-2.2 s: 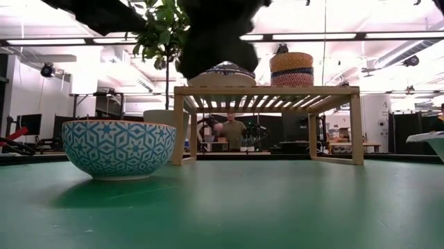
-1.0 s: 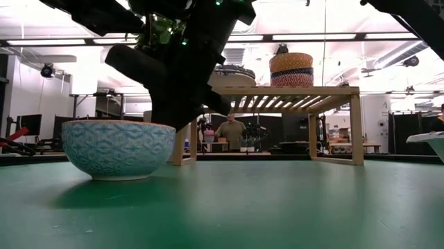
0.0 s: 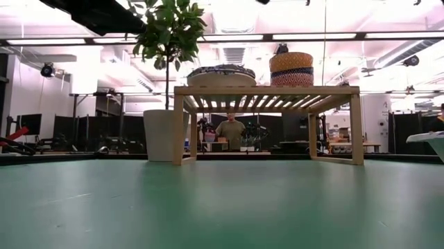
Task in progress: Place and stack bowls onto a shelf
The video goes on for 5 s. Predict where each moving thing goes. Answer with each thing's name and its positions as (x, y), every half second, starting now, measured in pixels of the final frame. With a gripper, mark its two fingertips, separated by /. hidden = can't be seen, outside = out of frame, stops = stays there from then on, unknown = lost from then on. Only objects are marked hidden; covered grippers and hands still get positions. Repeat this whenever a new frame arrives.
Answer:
light blue patterned bowl: hidden (269, 11) (280, 37) (285, 53) (286, 57) stops
shallow white and blue bowl: (436, 145) (436, 145) (436, 145) (436, 145) (436, 145) (436, 145) (436, 145) (436, 145) (436, 145) (436, 145) (419, 151)
robot's right gripper: outside (273, 10)/(273, 10) (294, 41)/(294, 41) (297, 56)/(297, 56) (299, 51)/(301, 52) (299, 16)/(302, 18) (302, 4)/(304, 6) (324, 28)/(327, 32) (360, 36)/(370, 46) outside (442, 152)/outside

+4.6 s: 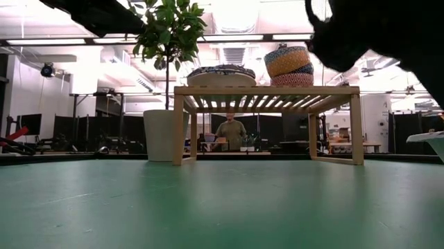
shallow white and blue bowl: (436, 145) (415, 153) (394, 124) (296, 49) (228, 7) (223, 25) (219, 46) (212, 62) (212, 67) (214, 68) (218, 71)
robot's right gripper: outside (436, 152)/(439, 152) (422, 122)/(422, 122) outside outside (214, 9)/(214, 9) (220, 32)/(220, 32) (220, 35)/(222, 35) (193, 28)/(193, 29) (197, 51)/(197, 51) (189, 53)/(189, 53)

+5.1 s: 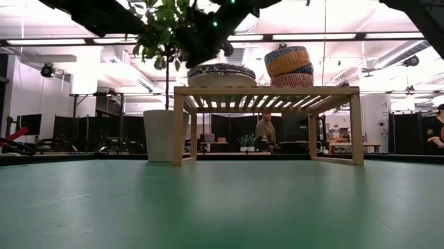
robot's left gripper: (145, 29)/(142, 24) (142, 32)/(139, 27) (130, 36)/(123, 29) (127, 31)/(122, 28) (117, 52)/(116, 51) (110, 58)/(110, 58) (114, 67)/(114, 67) (120, 86)/(120, 86) (120, 90)/(120, 90) stops
robot's right gripper: (192, 61)/(192, 61) (190, 46)/(190, 46) (244, 41)/(244, 41) (301, 34)/(301, 34) (324, 38)/(324, 38) (329, 50)/(329, 50) (339, 74)/(339, 74) (341, 82)/(341, 82) stops

